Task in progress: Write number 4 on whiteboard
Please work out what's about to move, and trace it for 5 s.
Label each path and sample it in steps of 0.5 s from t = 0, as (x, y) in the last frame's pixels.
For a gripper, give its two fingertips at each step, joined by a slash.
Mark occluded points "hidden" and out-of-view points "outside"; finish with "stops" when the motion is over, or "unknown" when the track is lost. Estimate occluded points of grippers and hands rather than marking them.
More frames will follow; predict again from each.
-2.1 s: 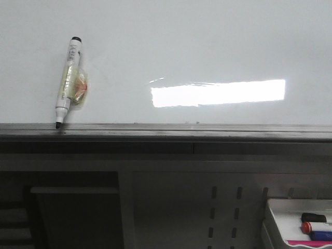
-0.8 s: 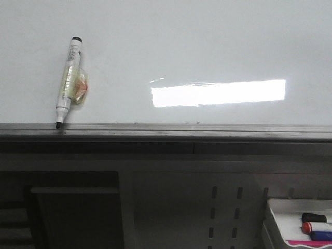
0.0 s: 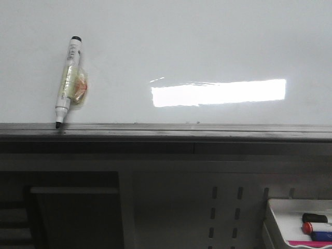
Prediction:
white marker with taped red magnet: (70, 82) (70, 82) (70, 82) (70, 82) (70, 82) (77, 78) (99, 62) (121, 46) (119, 46) (125, 31) (139, 5)
left gripper: outside outside outside (71, 89)/(58, 83) (80, 102)/(62, 94) (77, 104)/(64, 98) (90, 96)/(78, 83) (103, 85)/(93, 60) (105, 81)/(95, 56) (88, 73)/(73, 48) (59, 58)/(37, 35)
right gripper: outside outside outside outside outside outside outside (224, 8)/(259, 16) (151, 19)/(180, 25) outside outside

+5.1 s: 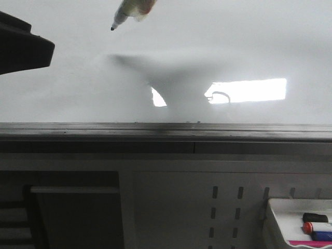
white marker with taped red magnet: (142, 0) (139, 46) (140, 50) (142, 54) (107, 63) (94, 68) (72, 63) (51, 63) (60, 69) (63, 66) (61, 66)
left gripper: (53, 55)/(30, 32) (51, 56)/(29, 34) (51, 57)/(29, 35) (51, 58)/(29, 36) (76, 98)/(59, 73) (93, 113)/(79, 93) (77, 101)/(62, 86) (64, 78)/(52, 85) (74, 53)/(70, 94) (60, 42)/(52, 74) (26, 29)/(7, 39)
right gripper: outside (137, 34)/(155, 36) (139, 39)/(157, 40) (140, 43)/(158, 44) (101, 49)/(124, 49) (86, 52)/(112, 52) (89, 38)/(133, 38) (93, 19)/(153, 20) (100, 14)/(158, 16) (101, 17)/(159, 19) outside

